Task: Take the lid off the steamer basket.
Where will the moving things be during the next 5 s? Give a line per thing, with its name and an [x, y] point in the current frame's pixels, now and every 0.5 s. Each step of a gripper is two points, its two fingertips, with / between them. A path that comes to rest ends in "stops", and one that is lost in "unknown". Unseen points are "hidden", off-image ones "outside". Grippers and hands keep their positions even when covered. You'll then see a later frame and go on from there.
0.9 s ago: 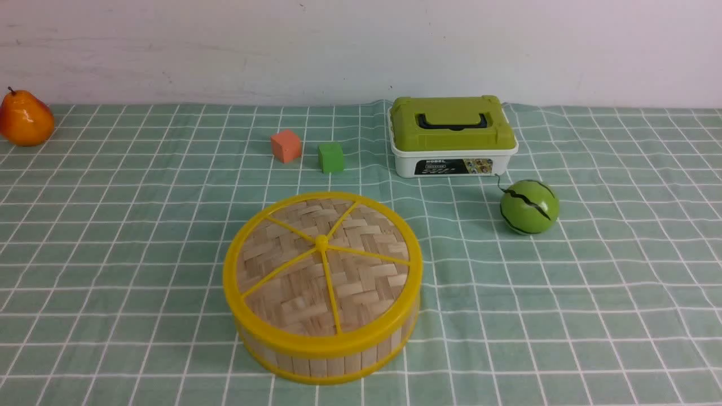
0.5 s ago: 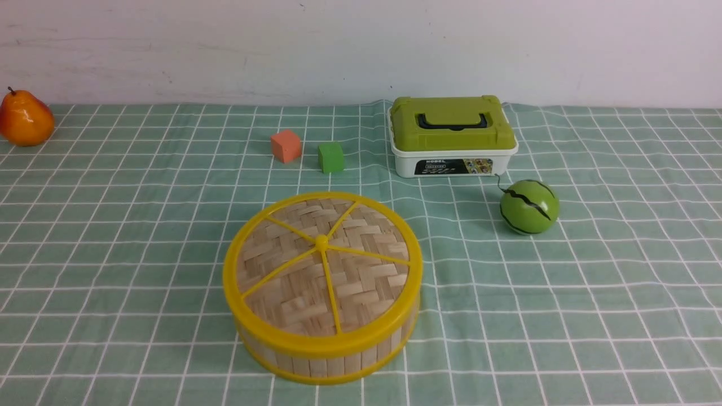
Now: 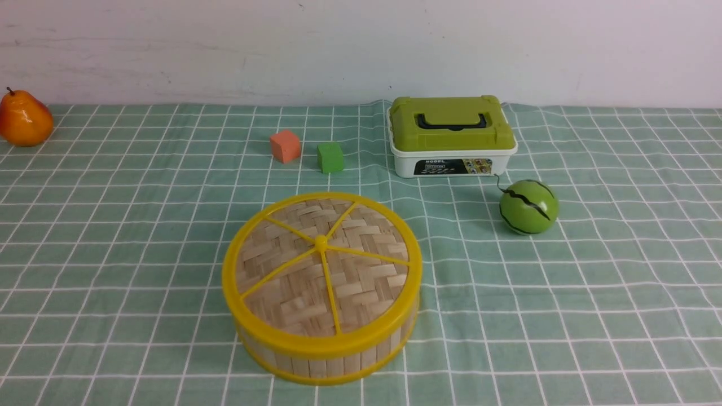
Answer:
woven bamboo steamer lid with yellow rim: [323, 270] [323, 270] [323, 270] [323, 270] [323, 270] [323, 270] [323, 270] [323, 270] [323, 270] [381, 267] [528, 261]
robot's right gripper: outside outside outside outside outside outside [504, 198]/[505, 197] [340, 224]/[351, 215] [298, 243]/[326, 223] [315, 242]/[321, 237] [466, 103]/[475, 98]

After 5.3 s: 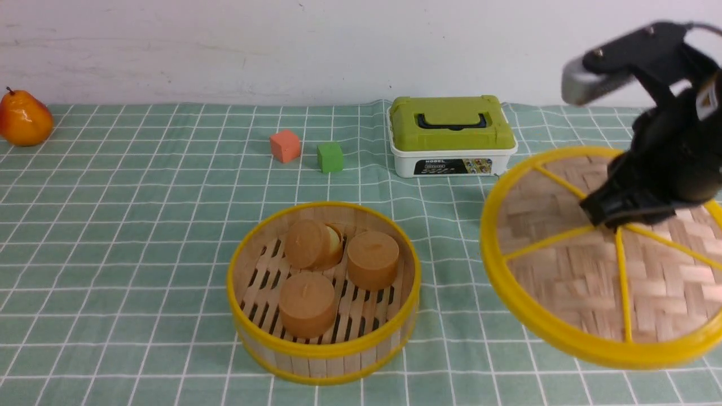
woven bamboo steamer lid with yellow rim: [616, 257] [590, 284] [564, 310] [548, 326] stops
robot's right gripper: [601, 216]/[610, 211] [554, 288]/[563, 284] [547, 279]/[574, 270] outside outside outside outside outside stops

